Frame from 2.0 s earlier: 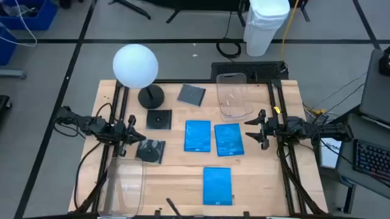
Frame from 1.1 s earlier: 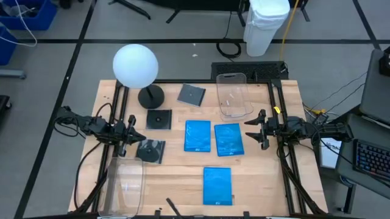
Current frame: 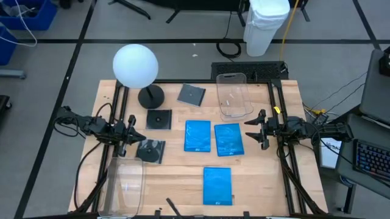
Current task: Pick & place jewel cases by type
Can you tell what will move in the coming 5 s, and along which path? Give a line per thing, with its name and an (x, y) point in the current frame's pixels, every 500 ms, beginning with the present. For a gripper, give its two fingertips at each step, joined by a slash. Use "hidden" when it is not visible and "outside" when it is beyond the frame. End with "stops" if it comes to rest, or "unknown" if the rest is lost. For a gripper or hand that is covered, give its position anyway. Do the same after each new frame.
robot's left gripper: (147, 139)/(147, 139) (147, 139)/(147, 139) (147, 139)/(147, 139) (147, 139)/(147, 139) (147, 139)/(147, 139) (147, 139)/(147, 139) (148, 136)/(148, 137) (147, 135)/(147, 135) (149, 131)/(149, 131) (167, 133)/(167, 135) (210, 132)/(210, 134)
robot's right gripper: (244, 133)/(244, 124) (245, 133)/(244, 124) (244, 133)/(244, 124) (245, 133)/(244, 124) (244, 133)/(244, 124) (244, 133)/(244, 124) (245, 133)/(244, 124) (245, 132)/(244, 124) (248, 125)/(246, 119) (249, 116)/(250, 109) (249, 131)/(247, 122)

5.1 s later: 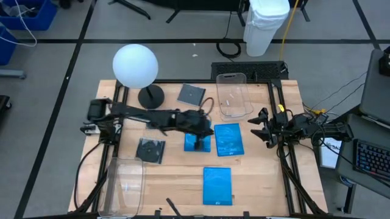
blue plastic disc case: (229, 139) (229, 139) (229, 139) (229, 139) (229, 139) (232, 143) (238, 149) (243, 154) (243, 154) (240, 152) (235, 149)
robot's left gripper: (215, 132)/(215, 134) (214, 141)/(214, 143) (214, 139)/(213, 146) (214, 143)/(214, 150) (215, 143)/(215, 149) (215, 143)/(215, 149) (217, 143)/(217, 150) (218, 146)/(217, 153) (221, 151)/(220, 158) (220, 146)/(220, 153) (220, 147)/(219, 154)
robot's right gripper: (249, 131)/(247, 122) (242, 138)/(242, 135) (245, 145)/(246, 136) (242, 147)/(242, 138) (240, 146)/(240, 138) (240, 147)/(240, 139) (230, 152)/(228, 143) (237, 156)/(236, 148) (260, 170)/(261, 165) (247, 164)/(249, 160) (242, 156)/(243, 152)

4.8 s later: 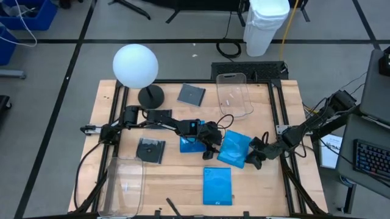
blue plastic disc case: (235, 149) (235, 148) (235, 146) (236, 145) (239, 134) (239, 100) (236, 89) (233, 86) (230, 99) stops
robot's left gripper: (220, 147)/(219, 154) (219, 147)/(219, 154) (223, 146)/(222, 154) (222, 148)/(220, 156) (216, 141)/(214, 149) (209, 130)/(209, 139) (209, 126)/(210, 134) (207, 127)/(208, 135) stops
robot's right gripper: (243, 157)/(244, 154) (240, 153)/(241, 150) (235, 145)/(237, 142) (236, 151)/(236, 151) (242, 144)/(242, 144) (241, 112)/(241, 112) (235, 88)/(235, 88) (232, 91)/(232, 91) (224, 100)/(226, 98) (217, 98)/(221, 93) (220, 98)/(226, 91)

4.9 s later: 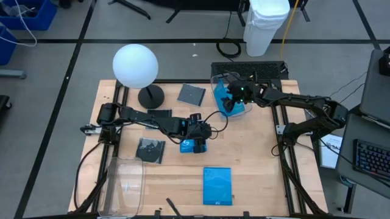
blue plastic disc case: (229, 98) (229, 101) (230, 102) (236, 103) (242, 104) stops
clear plastic bin: (231, 96) (231, 96) (231, 96) (238, 97) (244, 97) stops
robot's left gripper: (206, 128)/(207, 136) (205, 128)/(206, 137) (207, 128)/(208, 136) (206, 128)/(207, 136) (207, 128)/(208, 136) (203, 135)/(203, 143) (182, 133)/(183, 141) (186, 128)/(189, 135) (193, 149)/(194, 156) (184, 137)/(185, 143) (172, 133)/(174, 137)
robot's right gripper: (221, 98)/(226, 91) (225, 91)/(232, 82) (236, 100)/(237, 99) (238, 117)/(238, 117) (235, 104)/(235, 104) (230, 114)/(230, 114) (229, 135)/(229, 135) (230, 140)/(230, 140) (230, 140)/(230, 140) (229, 137)/(229, 137) (216, 141)/(216, 141)

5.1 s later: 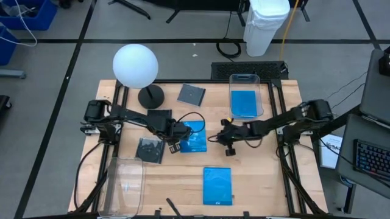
robot's left gripper: (171, 134)/(173, 138) (178, 134)/(179, 141) (178, 134)/(180, 140) (179, 134)/(180, 140) (179, 134)/(180, 140) (179, 134)/(180, 140) (179, 134)/(180, 140) (180, 134)/(181, 140) (180, 134)/(181, 140) (180, 134)/(182, 140) (183, 134)/(185, 140)
robot's right gripper: (216, 140)/(215, 138) (207, 142)/(206, 135) (204, 140)/(203, 133) (203, 139)/(203, 132) (200, 134)/(200, 127) (199, 134)/(199, 127) (199, 135)/(198, 129) (199, 141)/(198, 134) (200, 144)/(199, 140) (201, 149)/(201, 147) (202, 150)/(201, 148)

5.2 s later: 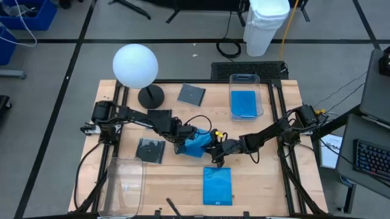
blue plastic disc case: (196, 142) (196, 142) (196, 142) (196, 142) (195, 142) (196, 147) (198, 161) (205, 174) (212, 188) (220, 197) (223, 192)
robot's left gripper: (180, 133)/(182, 140) (183, 128)/(185, 134) (171, 127)/(172, 133) (160, 122)/(161, 128) (157, 122)/(158, 128) stops
robot's right gripper: (202, 150)/(201, 148) (202, 150)/(201, 148) (201, 150)/(201, 148) (201, 150)/(201, 148) (201, 150)/(201, 148) (202, 152)/(202, 150) (204, 160)/(204, 159) (205, 166)/(205, 164) (214, 183)/(213, 182) (229, 198)/(228, 197) (230, 190)/(229, 189)

